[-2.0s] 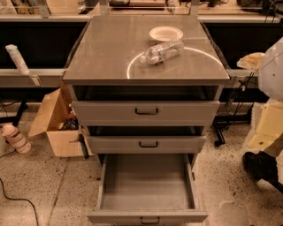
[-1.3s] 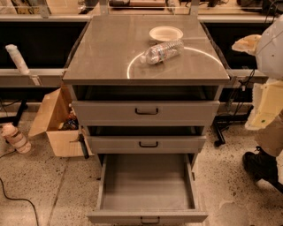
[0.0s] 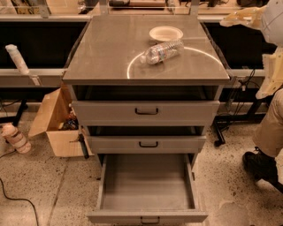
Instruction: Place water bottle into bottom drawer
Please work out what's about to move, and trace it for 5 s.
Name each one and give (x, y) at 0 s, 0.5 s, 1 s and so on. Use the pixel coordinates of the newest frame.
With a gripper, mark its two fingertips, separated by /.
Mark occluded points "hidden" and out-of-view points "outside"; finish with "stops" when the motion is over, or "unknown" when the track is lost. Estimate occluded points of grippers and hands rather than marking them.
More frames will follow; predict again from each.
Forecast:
gripper with yellow fingers: (221, 23)/(258, 97) (217, 16)/(254, 84) (213, 0)/(248, 62) (209, 0)/(243, 56) (205, 0)/(239, 51) (199, 0)/(231, 47) (190, 0)/(220, 49) (179, 1)/(207, 51) (172, 11)/(197, 59) (166, 25)/(188, 69) (161, 30)/(183, 72)

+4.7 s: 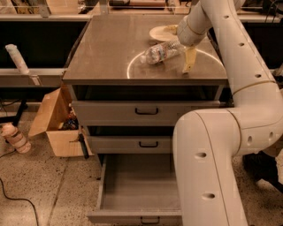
clear plastic water bottle: (163, 52) (163, 52) (163, 52) (163, 52) (163, 52) (161, 50) (161, 50) (162, 50) (163, 49) (167, 45) (170, 41)
gripper with yellow fingers: (164, 30)/(185, 72) (158, 29)/(181, 71) (149, 26)/(173, 69) (149, 30)/(169, 68) (151, 40)/(163, 61) (153, 43)/(162, 59) (153, 43)/(162, 58) (153, 43)/(163, 58) (154, 44)/(165, 58) (157, 40)/(168, 55) (159, 37)/(171, 52)

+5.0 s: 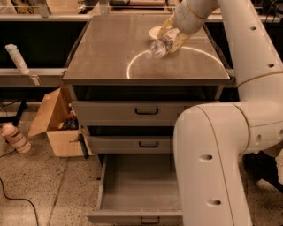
clear plastic water bottle: (170, 41) (169, 39) (168, 37) (169, 36) (175, 37) (187, 41) (195, 49) (196, 66) (195, 82) (197, 91) (198, 100)
gripper with yellow fingers: (159, 37)/(171, 52) (158, 34)/(170, 50) (156, 32)/(170, 49) (157, 31)/(171, 48) (163, 32)/(178, 49) (175, 35)/(190, 54) (183, 41)/(198, 62) (186, 54)/(198, 79) (186, 72)/(195, 95) (187, 81)/(195, 103) (188, 90)/(195, 112)

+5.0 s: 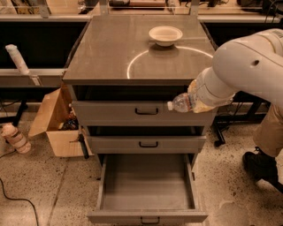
clear plastic water bottle: (198, 100) (198, 105) (199, 115) (198, 126) (196, 139) (189, 145) (179, 151) (176, 153) (173, 155) (169, 158) (163, 166)
gripper with yellow fingers: (188, 90)/(195, 112) (188, 95)/(195, 117) (189, 103)/(196, 125) (188, 115)/(195, 137) (188, 127)/(194, 149) (182, 135)/(187, 155) (172, 141)/(177, 160) (169, 143)/(174, 162) (166, 146)/(172, 164) (162, 150)/(168, 167) (156, 158)/(161, 174)

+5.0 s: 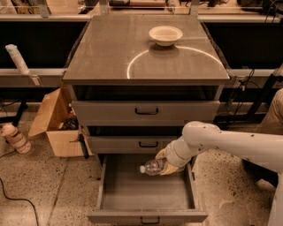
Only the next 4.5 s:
clear plastic water bottle: (163, 166) (163, 171) (163, 179) (164, 186) (164, 191) (163, 192) (163, 192) (163, 193) (163, 194) (165, 198)
gripper with yellow fingers: (156, 158)/(161, 174) (156, 163)/(160, 179) (157, 171)/(161, 186) (158, 178)/(161, 193) (158, 182)/(160, 198) (158, 184)/(160, 198) (158, 185)/(159, 199) (158, 185)/(159, 199) (158, 185)/(160, 200) (159, 177)/(164, 208)

